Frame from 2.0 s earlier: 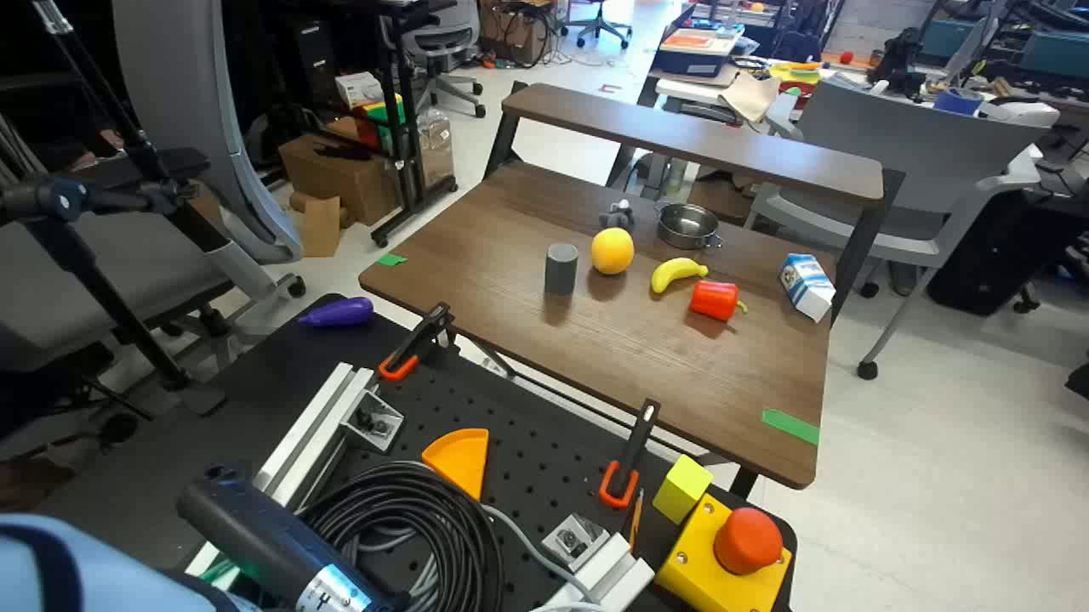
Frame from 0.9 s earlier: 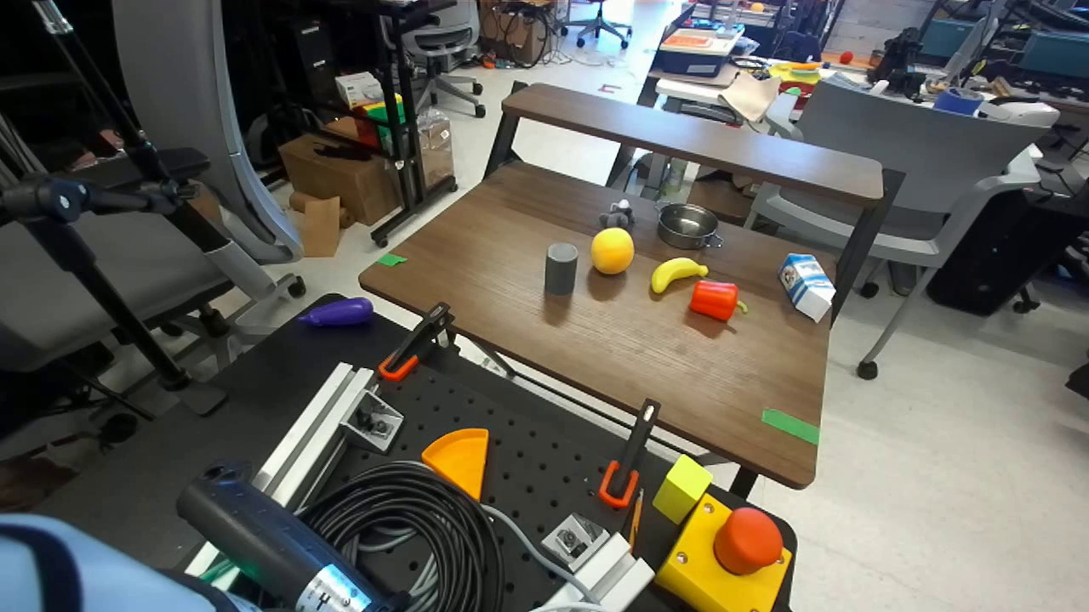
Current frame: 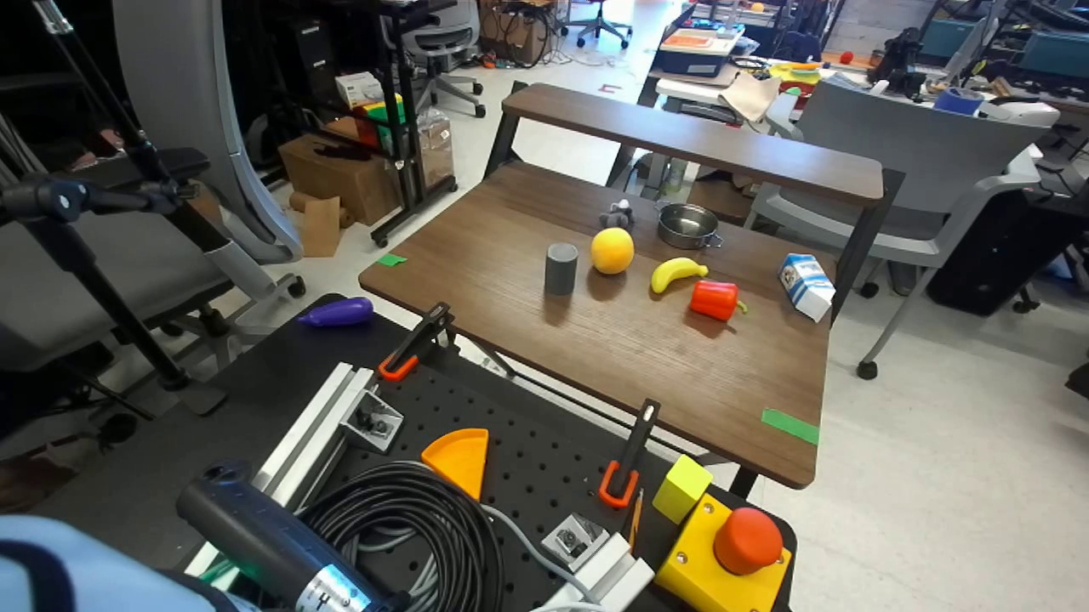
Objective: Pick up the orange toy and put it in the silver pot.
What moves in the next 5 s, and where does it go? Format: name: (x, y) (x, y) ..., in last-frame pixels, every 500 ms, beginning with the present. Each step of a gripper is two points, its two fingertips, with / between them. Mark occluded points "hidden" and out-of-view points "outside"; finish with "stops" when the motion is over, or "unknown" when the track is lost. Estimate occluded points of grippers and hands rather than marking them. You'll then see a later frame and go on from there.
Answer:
gripper: outside outside (816, 89)/outside (783, 163)/(786, 83) (745, 227)/(760, 164) (722, 275)/(745, 226) (736, 307)/(763, 265) (714, 314)/(738, 275) (706, 314)/(727, 277) stops

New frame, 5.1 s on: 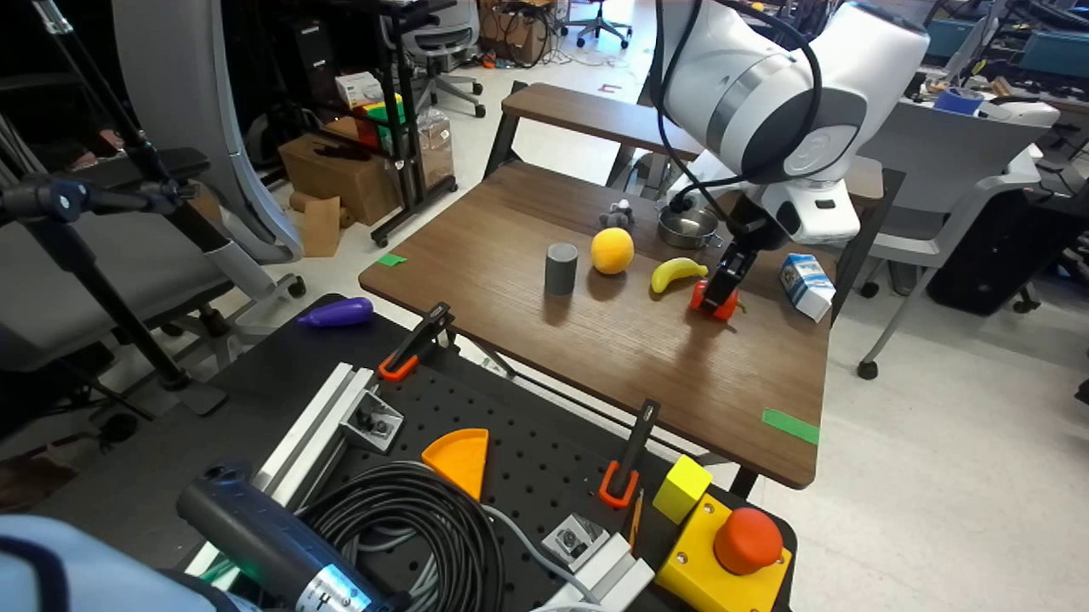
orange-red toy pepper: (716, 301) (722, 269) (721, 238) (710, 208) (699, 179) (691, 179) (700, 192) (704, 208) (697, 213) (689, 219) (683, 222)
gripper: (706, 310)/(721, 284) (711, 302)/(720, 284) (713, 228)/(718, 207) (690, 189)/(690, 167) (696, 192)/(693, 169) (688, 191)/(685, 169) (699, 207)/(695, 184) (702, 221)/(698, 199) (695, 225)/(691, 203) (691, 230)/(687, 208) (691, 247)/(683, 207)

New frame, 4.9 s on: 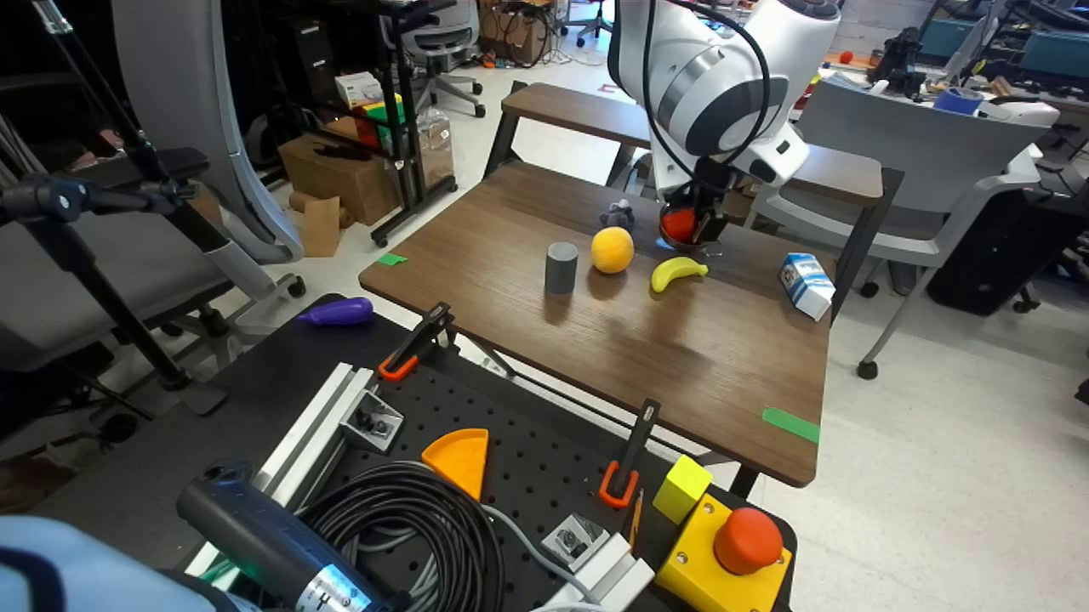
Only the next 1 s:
gripper: (691, 243)/(684, 207) (692, 247)/(683, 205) (707, 207)/(695, 161)

